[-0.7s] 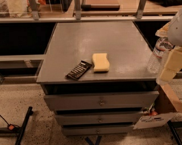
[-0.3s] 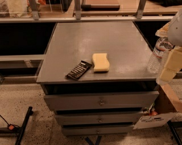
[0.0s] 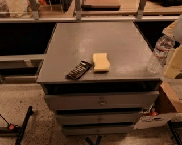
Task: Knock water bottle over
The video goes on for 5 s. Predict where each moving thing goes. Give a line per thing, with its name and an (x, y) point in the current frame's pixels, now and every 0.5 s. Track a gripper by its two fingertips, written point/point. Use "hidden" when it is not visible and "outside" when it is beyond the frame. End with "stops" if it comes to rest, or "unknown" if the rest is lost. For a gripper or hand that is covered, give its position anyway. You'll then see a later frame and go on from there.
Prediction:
clear plastic water bottle: (161, 53) (161, 53) (161, 53) (161, 53) (161, 53) (161, 53) (161, 53) (161, 53) (161, 53) (161, 53) (156, 54)
robot gripper with yellow fingers: (166, 79)/(164, 32) (173, 76)/(176, 31) outside outside (173, 69)/(181, 31) (168, 69)/(181, 31) (166, 68)/(181, 33) (163, 68)/(179, 36) (159, 68)/(175, 38) (155, 67)/(170, 41) (156, 61)/(163, 50)

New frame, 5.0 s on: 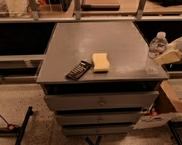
clear plastic water bottle: (156, 54) (156, 53) (153, 51) (149, 47) (142, 46) (135, 47) (132, 48) (133, 46) (135, 46) (136, 47) (136, 48)
robot gripper with yellow fingers: (156, 61)/(163, 50) (155, 61)/(161, 50) (152, 58)/(158, 49) (149, 54)/(154, 46) (142, 53)/(147, 44) (135, 53)/(139, 44) (131, 53)/(135, 44) (132, 51)/(134, 43) (134, 50)/(136, 42) (134, 51)/(137, 43) (133, 52)/(136, 44)

